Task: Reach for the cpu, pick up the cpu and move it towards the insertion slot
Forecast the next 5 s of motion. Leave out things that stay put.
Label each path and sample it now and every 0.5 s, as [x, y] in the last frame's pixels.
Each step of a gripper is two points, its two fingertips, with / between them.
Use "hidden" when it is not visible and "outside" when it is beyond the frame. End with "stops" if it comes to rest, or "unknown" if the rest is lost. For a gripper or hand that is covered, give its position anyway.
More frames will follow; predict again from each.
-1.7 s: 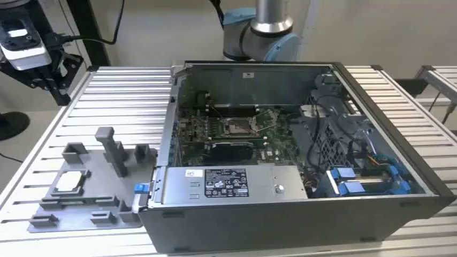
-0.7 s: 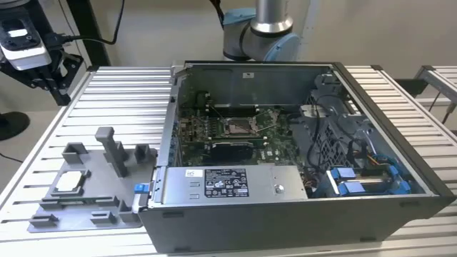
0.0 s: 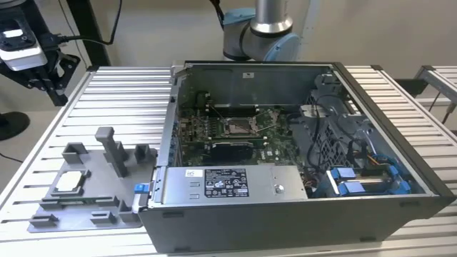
gripper: [62, 100]/[62, 100] [54, 103]/[54, 103] [48, 109]/[48, 109] [45, 111]/[45, 111] [45, 111]/[45, 111] [68, 106]/[14, 106] [68, 106]/[14, 106] [68, 106]/[14, 106] [68, 106]/[14, 106] [68, 106]/[14, 107] [69, 110]/[16, 110]

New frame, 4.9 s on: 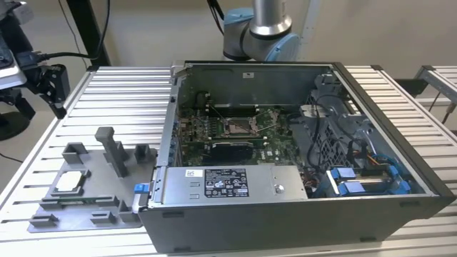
gripper: [69, 109]/[16, 110] [71, 113]/[18, 113] [72, 117]/[20, 117] [74, 120]/[23, 121] [75, 123]/[25, 124] [76, 127]/[27, 128] [77, 131]/[28, 132] [77, 137]/[28, 138] [77, 143]/[28, 144] [76, 149]/[28, 150] [76, 155]/[28, 156]

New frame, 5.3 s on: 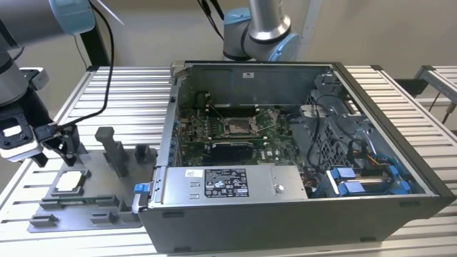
gripper: [77, 158]/[29, 159] [78, 161]/[31, 162] [79, 163]/[33, 164] [80, 166]/[35, 167] [81, 169]/[35, 170] [81, 171]/[36, 172] [82, 173]/[38, 174] [83, 175]/[39, 176] [84, 176]/[40, 177] stops

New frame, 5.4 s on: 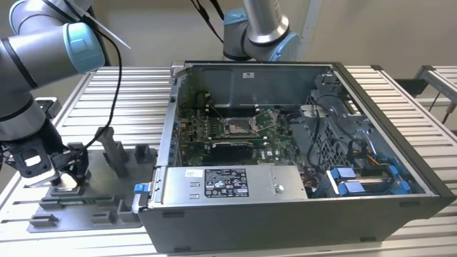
square silver CPU: [69, 181] [62, 174] [57, 167] [50, 161] [44, 154] [37, 147] [30, 139] [24, 133] [17, 124] [10, 115] [4, 108]
gripper: [64, 179]/[64, 179] [60, 173]/[60, 173] [55, 167]/[55, 167] [51, 160]/[51, 160] [46, 153]/[46, 153] [41, 146]/[41, 146] [35, 138]/[35, 138] [28, 129]/[28, 129] [23, 122]/[23, 122] [17, 112]/[17, 112] [13, 107]/[13, 107]

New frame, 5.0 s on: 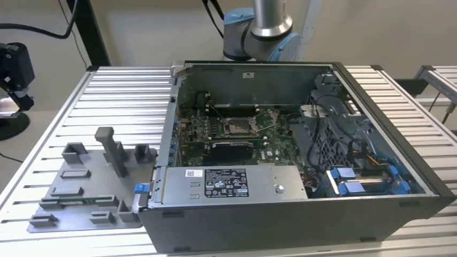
square silver CPU: [4, 108] [9, 108] [16, 108] [35, 107] [51, 107] [69, 107] [81, 107] [97, 107] [112, 106] [128, 106] [144, 106]
gripper: [13, 107]/[13, 107] [14, 107]/[14, 107] [29, 107]/[29, 107] [45, 107]/[45, 107] [61, 107]/[61, 107] [77, 108]/[77, 108] [92, 108]/[92, 108] [107, 109]/[107, 109] [122, 109]/[122, 109] [136, 110]/[136, 110] [151, 110]/[151, 110]

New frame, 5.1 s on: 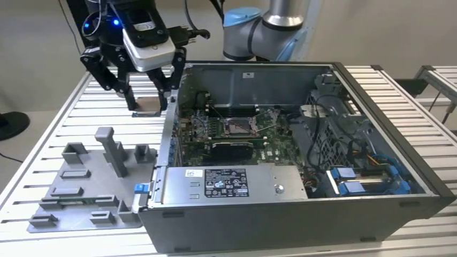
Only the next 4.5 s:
square silver CPU: [147, 106] [161, 106] [175, 106] [189, 106] [203, 106] [214, 106] [223, 106] [232, 106] [241, 106] [240, 100]
gripper: [154, 110]/[154, 110] [167, 110]/[167, 110] [181, 111]/[181, 111] [194, 111]/[194, 111] [208, 111]/[208, 111] [221, 111]/[221, 111] [232, 112]/[232, 112] [241, 112]/[241, 112] [245, 112]/[245, 112] [244, 106]/[244, 106]

